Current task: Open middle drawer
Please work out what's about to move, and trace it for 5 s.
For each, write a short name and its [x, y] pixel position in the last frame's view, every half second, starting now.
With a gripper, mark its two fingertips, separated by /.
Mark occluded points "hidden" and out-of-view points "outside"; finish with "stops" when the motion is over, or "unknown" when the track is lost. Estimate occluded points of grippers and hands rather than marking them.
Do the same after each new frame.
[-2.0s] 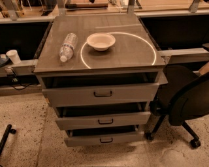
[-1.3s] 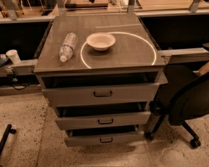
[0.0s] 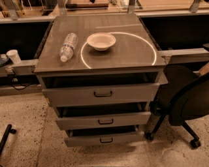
robot gripper: outside outside outside [135, 87]/[145, 149] [128, 97]/[138, 152] [122, 109]/[131, 156] [121, 112]/[129, 158] [121, 114]/[130, 158] [128, 117]/[135, 156] [130, 122]/[135, 159] [129, 122]/[134, 158]

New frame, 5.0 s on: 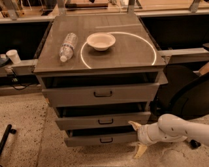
robot gripper: [129, 122]/[134, 158] [130, 121]/[137, 156] [131, 119]/[138, 153] [131, 114]/[136, 146] [130, 110]/[134, 141] [130, 110]/[132, 137] [128, 111]/[128, 131] [127, 115]/[128, 131] [126, 116]/[130, 137] [128, 109]/[130, 139] [126, 114]/[129, 137]

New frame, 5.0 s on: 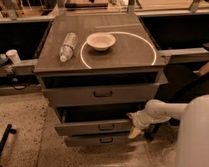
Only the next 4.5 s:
grey drawer with black handle: [103, 120] [104, 123] [104, 129] [104, 128] [104, 127] [104, 126] [104, 126] [104, 129] [104, 132] [105, 135]
robot gripper: [126, 114]/[129, 137] [127, 120]/[129, 137] [128, 131]/[130, 141] [128, 125]/[132, 144] [127, 119]/[133, 146] [126, 118]/[134, 149] [124, 126]/[132, 151] [123, 132]/[129, 153] [122, 134]/[129, 155] [120, 136]/[128, 157]

